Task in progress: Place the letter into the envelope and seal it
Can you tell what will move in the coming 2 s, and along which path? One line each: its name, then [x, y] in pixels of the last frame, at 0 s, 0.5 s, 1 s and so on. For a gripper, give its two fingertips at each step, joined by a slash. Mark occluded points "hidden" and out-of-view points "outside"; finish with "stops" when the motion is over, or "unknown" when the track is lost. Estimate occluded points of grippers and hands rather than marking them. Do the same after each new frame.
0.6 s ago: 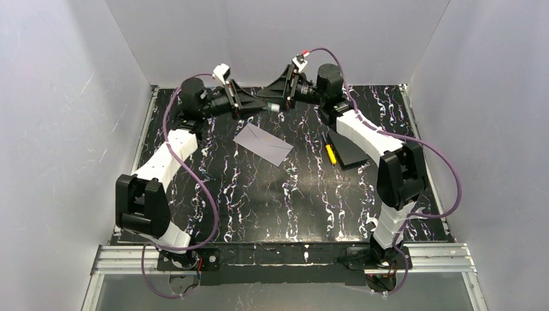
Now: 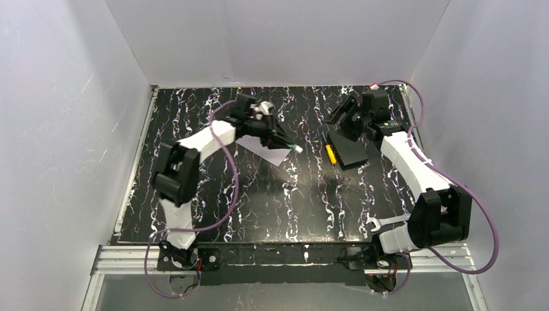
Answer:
green and white glue stick: [293, 146] [311, 166] [320, 167] [328, 162] [330, 161]
robot's left gripper: [292, 146]/[294, 144] [307, 172]/[311, 169] [305, 173]/[318, 162] [279, 145]/[299, 135] [176, 144]/[203, 141]
robot's right gripper: [325, 120]/[337, 130] [338, 130]/[353, 140] [340, 134]/[355, 144] [351, 122]/[373, 133] [390, 98]/[420, 110]

